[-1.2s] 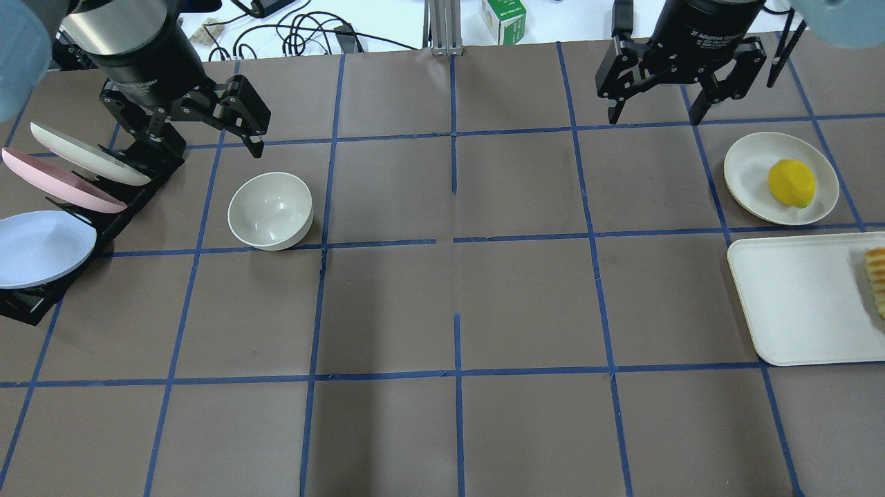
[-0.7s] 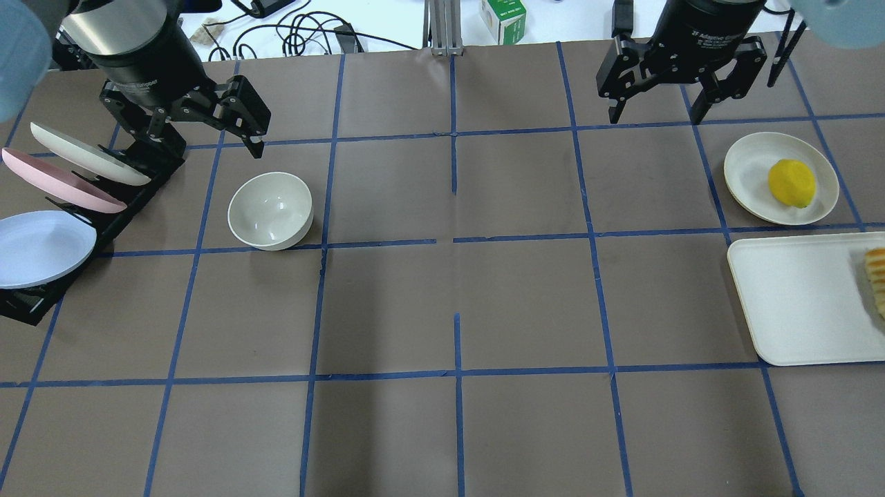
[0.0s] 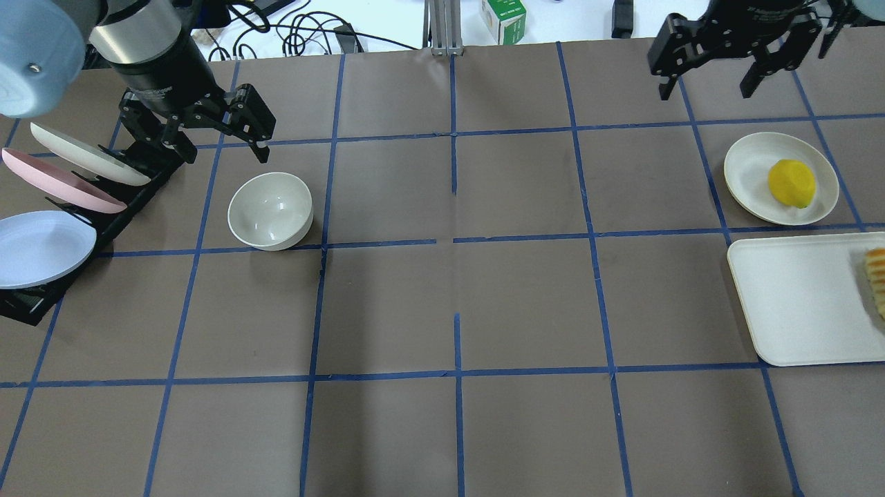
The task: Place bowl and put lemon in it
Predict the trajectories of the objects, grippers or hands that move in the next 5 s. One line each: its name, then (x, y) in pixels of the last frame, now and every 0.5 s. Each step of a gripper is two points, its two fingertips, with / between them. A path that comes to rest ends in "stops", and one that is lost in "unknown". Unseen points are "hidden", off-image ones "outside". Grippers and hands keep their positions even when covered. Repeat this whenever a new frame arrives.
white bowl: (271, 211) (271, 211) (271, 211) (271, 212) (274, 211) (308, 192) (417, 188) (431, 197) (438, 206) (444, 214) (444, 214)
yellow lemon: (791, 182) (791, 182) (791, 182) (792, 183) (794, 184) (821, 152) (797, 120) (739, 121) (679, 125) (618, 134) (552, 165)
robot's left gripper: (198, 158)/(264, 157) (208, 174)/(260, 171) (207, 214)/(252, 211) (221, 224)/(259, 222) (245, 220)/(246, 220) (280, 205)/(280, 205) (388, 205)/(388, 205) (408, 224)/(408, 224) (384, 214)/(407, 209) (278, 168)/(334, 165) (204, 158)/(267, 155)
robot's right gripper: (665, 96)/(740, 94) (777, 100)/(843, 91) (797, 147)/(847, 136) (775, 178)/(818, 167) (775, 185)/(803, 178) (798, 153)/(830, 146) (772, 117)/(812, 111) (702, 114)/(746, 111) (682, 115)/(725, 113) (583, 132)/(623, 134) (477, 175)/(513, 177)

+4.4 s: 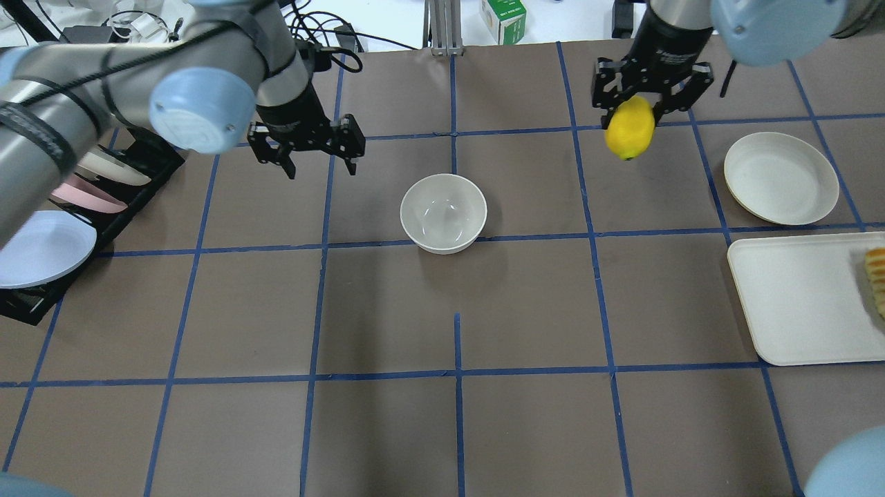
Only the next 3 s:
yellow lemon: (629, 128) (563, 159) (497, 190) (447, 216) stops
robot's left gripper: (297, 176)/(352, 171) (211, 157)/(273, 155) (182, 160)/(251, 159) (174, 169)/(246, 169) stops
robot's right gripper: (604, 126)/(645, 128) (491, 168)/(527, 170) (438, 196)/(472, 196) (431, 216)/(463, 215) (429, 223)/(470, 219) (438, 196)/(494, 191) (552, 147)/(622, 146)

